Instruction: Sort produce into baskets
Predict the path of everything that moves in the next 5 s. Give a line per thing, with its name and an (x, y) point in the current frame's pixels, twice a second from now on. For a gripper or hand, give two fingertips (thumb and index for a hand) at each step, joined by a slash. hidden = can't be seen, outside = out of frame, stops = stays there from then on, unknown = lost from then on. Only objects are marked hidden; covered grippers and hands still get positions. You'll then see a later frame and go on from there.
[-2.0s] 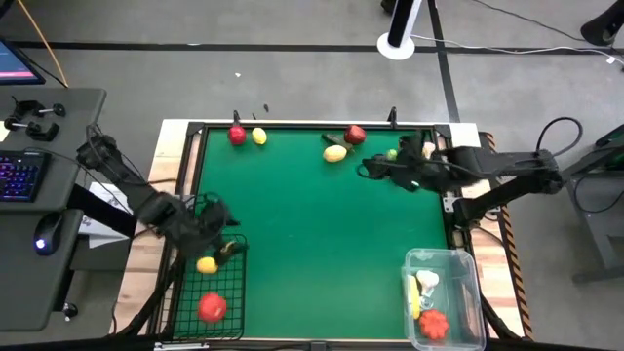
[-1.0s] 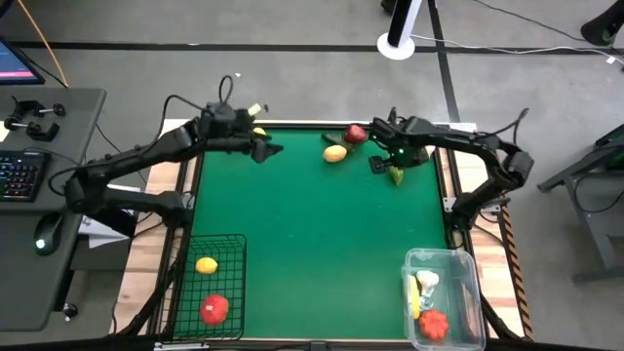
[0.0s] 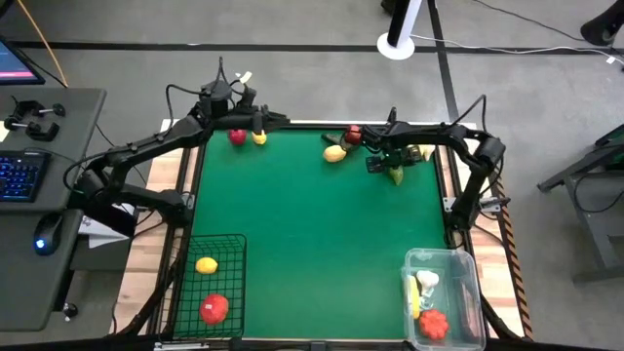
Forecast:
green gourd: (395, 168) (414, 212) (433, 257) (445, 294) (432, 297) (419, 292) (418, 293) (418, 293) (418, 293) (419, 291) (419, 287)
robot's left gripper: (286, 117)/(290, 121) (294, 121)/(297, 125) (294, 121)/(298, 125) (294, 120)/(297, 124) (289, 111)/(291, 114) (279, 102)/(280, 104) stops
robot's right gripper: (386, 169)/(404, 166) (387, 172)/(395, 168) (413, 245)/(419, 241) (436, 300)/(446, 296) (441, 312)/(460, 307) (382, 234)/(395, 246) (411, 151)/(432, 165) (402, 144)/(426, 151) (401, 146)/(425, 153) (405, 155)/(422, 163) (409, 139)/(424, 148)

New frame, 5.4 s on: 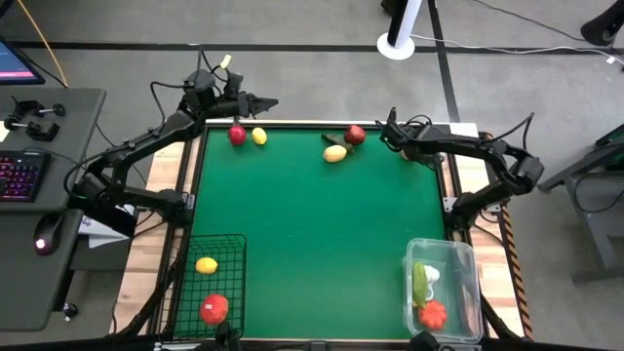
yellow bell pepper: (413, 148) (413, 148) (413, 149) (407, 149) (398, 150) (402, 169) (426, 218) (450, 266) (441, 271) stops
clear plastic bin: (443, 291) (441, 282) stops
robot's right gripper: (413, 138)/(425, 149) (415, 133)/(425, 144) (415, 133)/(423, 140) (415, 137)/(419, 141) (415, 136)/(416, 136) (384, 160)/(384, 160) (409, 242)/(409, 242) (436, 259)/(439, 260) (393, 221)/(398, 226) (388, 159)/(398, 158) (404, 151)/(422, 153)

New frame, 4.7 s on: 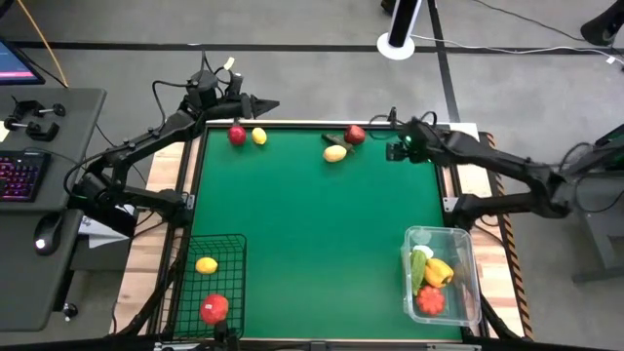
white garlic bulb: hidden hidden (428, 151) (425, 153) (402, 157) (387, 191) (420, 245) (438, 255) stops
robot's left gripper: (276, 103)/(279, 103) (276, 103)/(279, 103) (276, 103)/(279, 103) (276, 103)/(279, 103) (275, 109)/(279, 109) (275, 108)/(279, 111) (278, 112)/(282, 115) (292, 119)/(294, 122) (297, 119)/(299, 124) (251, 113)/(268, 125) (250, 119)/(264, 136)
robot's right gripper: (395, 151)/(409, 151) (413, 150)/(430, 154) (420, 146)/(437, 150) (423, 149)/(432, 151) (404, 147)/(406, 147) (381, 185)/(383, 185) (438, 252)/(442, 252) (444, 257)/(447, 256) (443, 259)/(461, 251) (426, 242)/(445, 236) (419, 233)/(438, 227)

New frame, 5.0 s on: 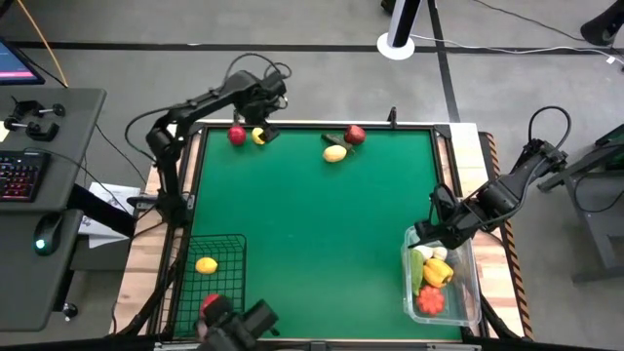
hand on the left: (209, 341)/(201, 323) (241, 340)/(227, 321) (251, 343)/(236, 329) (255, 346)/(241, 340) outside outside outside outside outside outside outside
robot's left gripper: (250, 119)/(264, 136) (264, 126)/(276, 144) (259, 123)/(272, 141) (278, 114)/(296, 127) (276, 151)/(277, 151) (273, 129)/(273, 129) (260, 128)/(260, 128) (258, 131)/(258, 131) (265, 153)/(265, 153) (288, 157)/(288, 157) (268, 121)/(275, 126)
robot's right gripper: (419, 233)/(438, 227) (415, 226)/(433, 220) (415, 226)/(433, 220) (412, 222)/(430, 216) (413, 223)/(430, 215) (412, 224)/(429, 217) (411, 226)/(428, 218) (410, 225)/(428, 219) (410, 224)/(427, 218) (408, 220)/(425, 215) (405, 213)/(422, 207)

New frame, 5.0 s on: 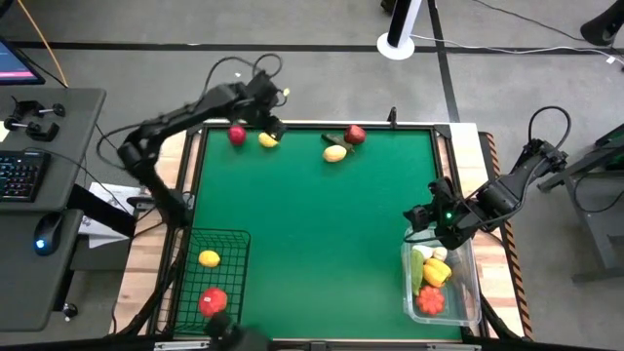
hand on the left: outside outside (259, 338)/(244, 315) (261, 336)/(246, 311) (263, 337)/(249, 313) (263, 339)/(249, 318) (261, 342)/(247, 324) (247, 345)/(233, 332) (236, 347)/(222, 337) outside outside
robot's left gripper: (268, 121)/(275, 126) (269, 130)/(282, 139) (269, 128)/(275, 143) (270, 127)/(273, 142) (270, 131)/(271, 146) (268, 136)/(269, 151) (275, 134)/(285, 146) (264, 136)/(274, 149) (257, 135)/(267, 148) (267, 155)/(275, 169) (262, 157)/(272, 169)
robot's right gripper: (405, 213)/(422, 207) (404, 210)/(421, 204) (404, 210)/(421, 204) (404, 208)/(420, 202) (404, 209)/(421, 203) (404, 210)/(421, 204) (404, 208)/(420, 202) (403, 208)/(420, 202) (402, 201)/(419, 196) (402, 196)/(420, 193) (401, 190)/(420, 188)

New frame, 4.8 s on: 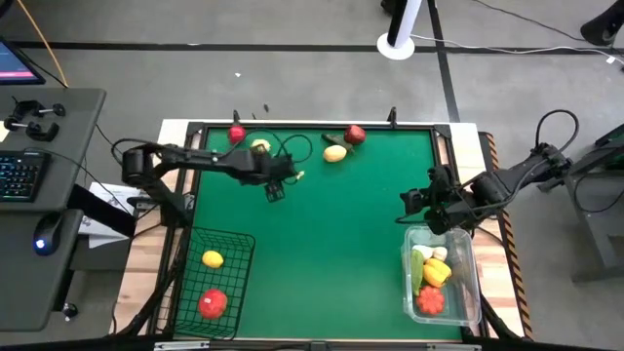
yellow lemon: (260, 146) hidden (260, 146) (260, 146) (260, 145) (259, 144) (253, 143) (248, 147) (242, 164) (239, 169) (241, 173)
black wire basket: (211, 283) (211, 283) (212, 270) stops
robot's left gripper: (270, 163)/(276, 178) (265, 138)/(274, 149) (266, 121)/(275, 129) (265, 136)/(273, 145) (259, 139)/(267, 149) (261, 137)/(268, 147) (256, 139)/(262, 148) (261, 151)/(261, 151) (250, 138)/(250, 138) (229, 154)/(229, 154) (232, 172)/(232, 172)

